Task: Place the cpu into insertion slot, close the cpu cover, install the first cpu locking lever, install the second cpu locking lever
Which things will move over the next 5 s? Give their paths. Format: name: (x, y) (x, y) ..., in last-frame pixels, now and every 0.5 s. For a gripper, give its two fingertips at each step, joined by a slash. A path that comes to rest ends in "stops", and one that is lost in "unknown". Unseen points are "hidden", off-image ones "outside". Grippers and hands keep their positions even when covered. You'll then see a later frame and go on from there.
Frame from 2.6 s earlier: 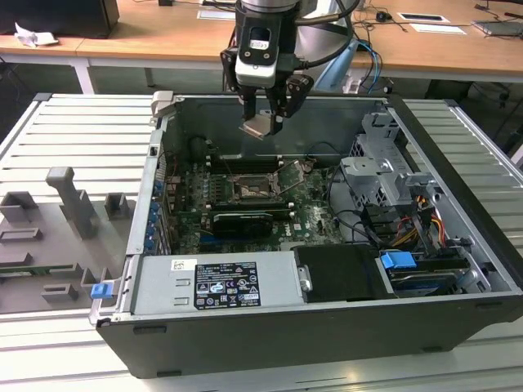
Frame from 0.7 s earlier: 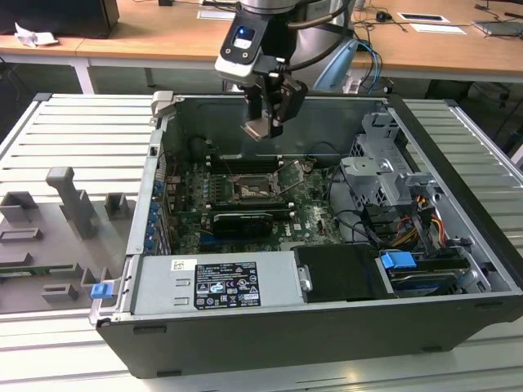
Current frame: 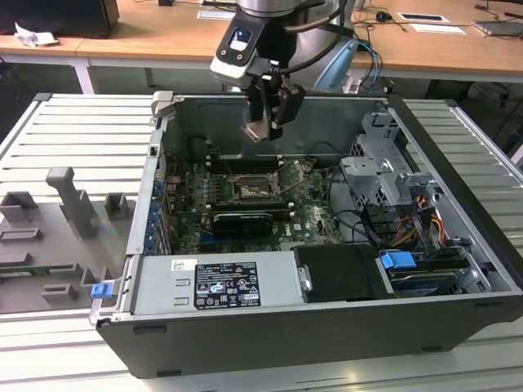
silver CPU chip: (259, 130) (259, 133) (259, 138) (258, 143) (258, 150) (257, 156) (257, 160) (257, 164) (257, 168) (256, 174) (255, 178)
gripper: (273, 143)/(258, 128) (272, 148)/(260, 131) (271, 153)/(262, 135) (269, 159)/(263, 141) (268, 165)/(262, 147) (266, 171)/(263, 153) (266, 175)/(262, 157) (265, 181)/(262, 163) (265, 185)/(261, 167) (264, 191)/(261, 174) (263, 191)/(260, 174)

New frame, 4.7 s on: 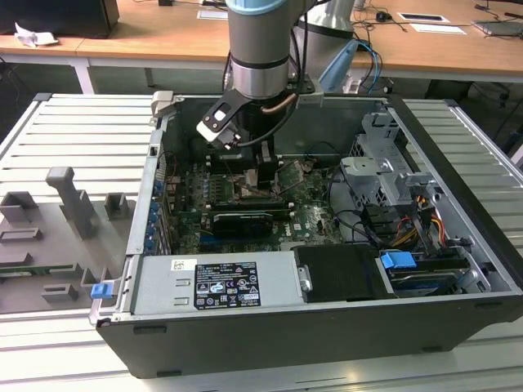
gripper: (264, 192)/(260, 175) (262, 192)/(259, 174) (259, 195)/(257, 178) (258, 197)/(256, 180) (257, 198)/(255, 181) (257, 199)/(255, 182) (258, 200)/(256, 183) (258, 200)/(256, 183) (258, 201)/(256, 181) (258, 198)/(256, 179) (257, 191)/(257, 186)

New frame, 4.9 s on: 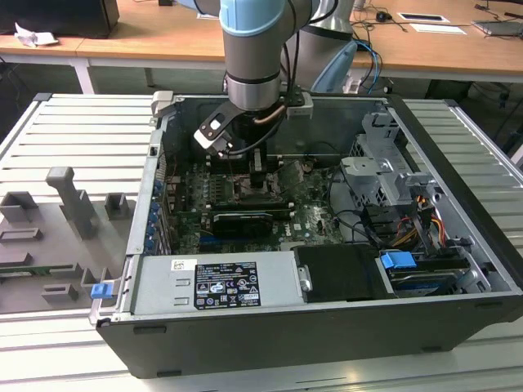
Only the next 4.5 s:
gripper: (258, 193)/(257, 184) (257, 187)/(257, 187) (257, 186)/(257, 185) (261, 185)/(261, 184) (263, 180)/(263, 180) (266, 177)/(266, 177) (274, 166)/(274, 166) (292, 168)/(292, 168) (296, 169)/(296, 169) (302, 169)/(301, 169)

